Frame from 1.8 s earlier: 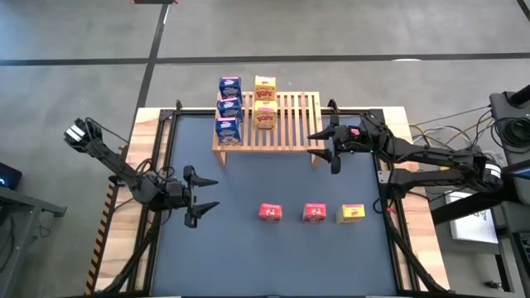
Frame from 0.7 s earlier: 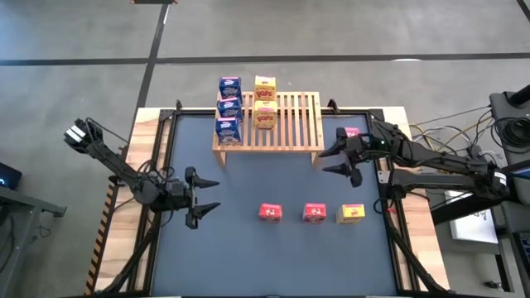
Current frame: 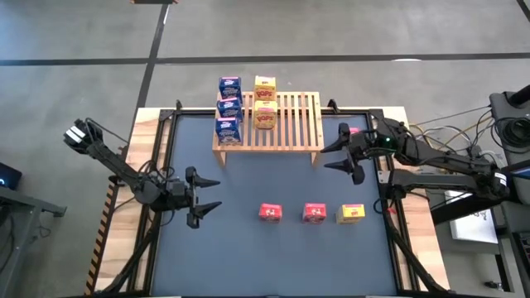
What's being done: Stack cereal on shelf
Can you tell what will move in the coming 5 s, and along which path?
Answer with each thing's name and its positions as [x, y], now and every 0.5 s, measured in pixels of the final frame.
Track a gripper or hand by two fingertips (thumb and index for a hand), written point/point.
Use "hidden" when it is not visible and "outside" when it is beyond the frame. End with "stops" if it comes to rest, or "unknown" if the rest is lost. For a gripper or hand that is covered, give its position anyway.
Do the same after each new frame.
robot's right gripper: [324, 165]/[320, 153] [324, 166]/[320, 154] [319, 168]/[316, 157] [319, 168]/[316, 156] [319, 170]/[316, 159] [331, 182]/[327, 171] [334, 197]/[330, 185] [336, 213]/[333, 200] [349, 218]/[348, 205] [352, 216]/[351, 197] [351, 217]/[351, 196]

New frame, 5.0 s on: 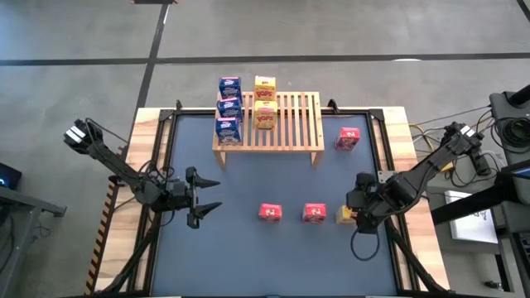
yellow cereal box: [350, 214] [350, 214] [350, 214] [350, 214] [350, 214] [350, 214] [350, 214] [350, 214] [350, 214] [349, 214] [340, 210]
robot's right gripper: [351, 217]/[351, 196] [352, 219]/[350, 198] [351, 218]/[350, 197] [350, 222]/[348, 203] [349, 220]/[348, 206] [350, 220]/[349, 208] [351, 220]/[349, 208] [350, 220]/[349, 208] [350, 220]/[348, 208] [350, 218]/[348, 209] [344, 218]/[342, 209]

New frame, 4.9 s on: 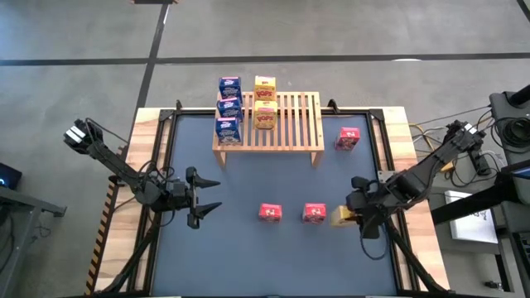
yellow cereal box: [345, 216] [317, 187] [289, 159] [273, 130] [268, 129] [269, 131] [267, 132] stops
robot's right gripper: [347, 220]/[345, 211] [335, 203]/[334, 192] [295, 164]/[294, 153] [277, 134]/[277, 124] [270, 131]/[269, 122] [271, 133]/[270, 124] [267, 134]/[267, 126] [266, 135]/[266, 124] [267, 133]/[267, 121] [269, 131]/[270, 118] [284, 134]/[285, 120]

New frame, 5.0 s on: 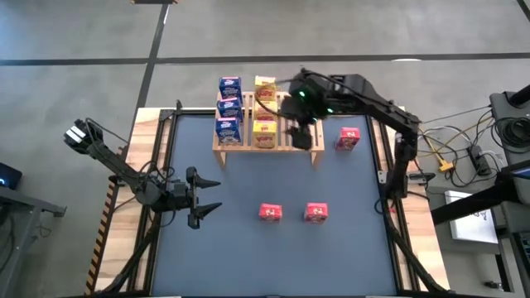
robot's right gripper: [284, 134]/[285, 120] [309, 163]/[308, 148] [320, 177]/[320, 163] [328, 187]/[327, 173] [326, 196]/[325, 183] [326, 197]/[324, 184] [328, 198]/[326, 186] [328, 200]/[327, 188] [330, 203]/[328, 191] [335, 212]/[331, 200] [333, 205]/[332, 193]

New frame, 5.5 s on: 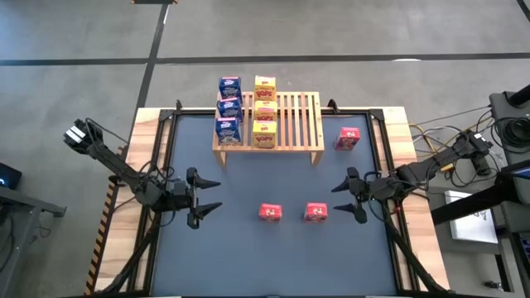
red cereal box: [316, 213] [316, 213] [316, 213] [316, 213] [316, 213] [316, 213] [316, 213] [316, 212] [316, 210] [317, 207] [317, 192]
robot's right gripper: [334, 208]/[332, 193] [337, 212]/[334, 194] [337, 214]/[334, 195] [333, 216]/[330, 198] [329, 217]/[326, 199] [327, 222]/[323, 204] [322, 224]/[319, 207] [316, 221]/[315, 206] [316, 219]/[315, 209] [316, 218]/[315, 208] [313, 205]/[311, 195]

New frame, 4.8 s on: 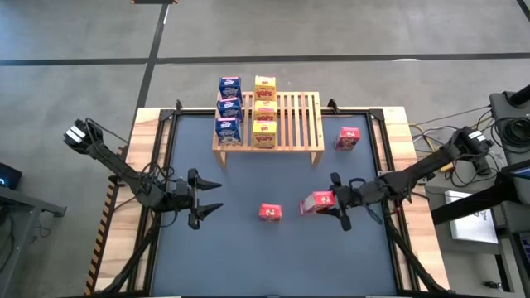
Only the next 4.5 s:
red cereal box: [317, 203] [316, 177] [315, 148] [316, 111] [307, 95] [302, 92] stops
human hand: outside outside outside outside [362, 291]/[359, 280] [360, 284]/[358, 272] [360, 279]/[357, 267] [361, 278]/[358, 266] [363, 278]/[361, 266] [372, 284]/[370, 272]
robot's left gripper: [222, 186]/[223, 204] [222, 186]/[223, 204] [222, 184]/[223, 200] [225, 169]/[228, 185] [229, 157]/[231, 173] stops
robot's right gripper: [316, 212]/[314, 202] [309, 194]/[308, 182] [309, 156]/[310, 145] [312, 121]/[314, 112] [303, 103]/[303, 95] [302, 100]/[302, 92] [303, 101]/[302, 93] [303, 102]/[303, 92] [305, 104]/[305, 91] [311, 104]/[312, 92]

